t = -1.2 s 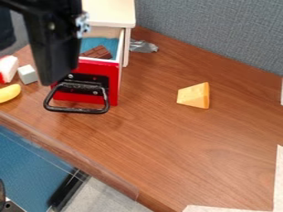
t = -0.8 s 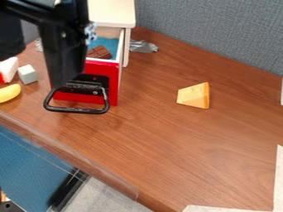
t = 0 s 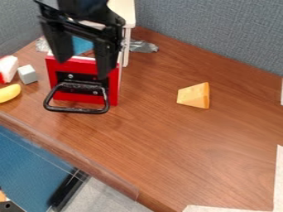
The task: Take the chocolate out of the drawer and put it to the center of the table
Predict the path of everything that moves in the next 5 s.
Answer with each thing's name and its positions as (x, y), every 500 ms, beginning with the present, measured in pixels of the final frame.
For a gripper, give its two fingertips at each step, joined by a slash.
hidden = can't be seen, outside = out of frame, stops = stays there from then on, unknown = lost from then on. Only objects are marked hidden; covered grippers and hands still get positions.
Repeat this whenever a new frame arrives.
brown chocolate bar: (92, 57) (92, 57) (92, 57) (92, 57) (92, 57) (92, 57) (92, 57) (91, 57) (89, 54) (87, 51) (83, 34)
black robot gripper: (65, 61)/(103, 78) (81, 60)/(113, 74) (89, 45)/(116, 57) (88, 37)/(113, 49) (84, 38)/(105, 51) (80, 42)/(98, 56) (78, 48)/(93, 60) (76, 52)/(90, 64) (75, 51)/(88, 62) (74, 50)/(87, 60) (71, 39)/(86, 49)

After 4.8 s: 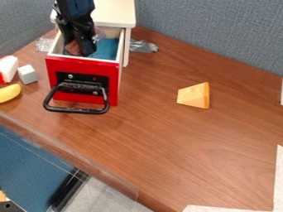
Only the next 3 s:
brown chocolate bar: (85, 42) (81, 31) (91, 55) (124, 87) (142, 113) (143, 129) (144, 128)
black robot gripper: (72, 46)/(88, 55) (69, 37)/(83, 47) (79, 60)/(92, 72) (112, 90)/(126, 103) (130, 114)/(144, 128) (131, 128)/(145, 144) (131, 125)/(146, 143)

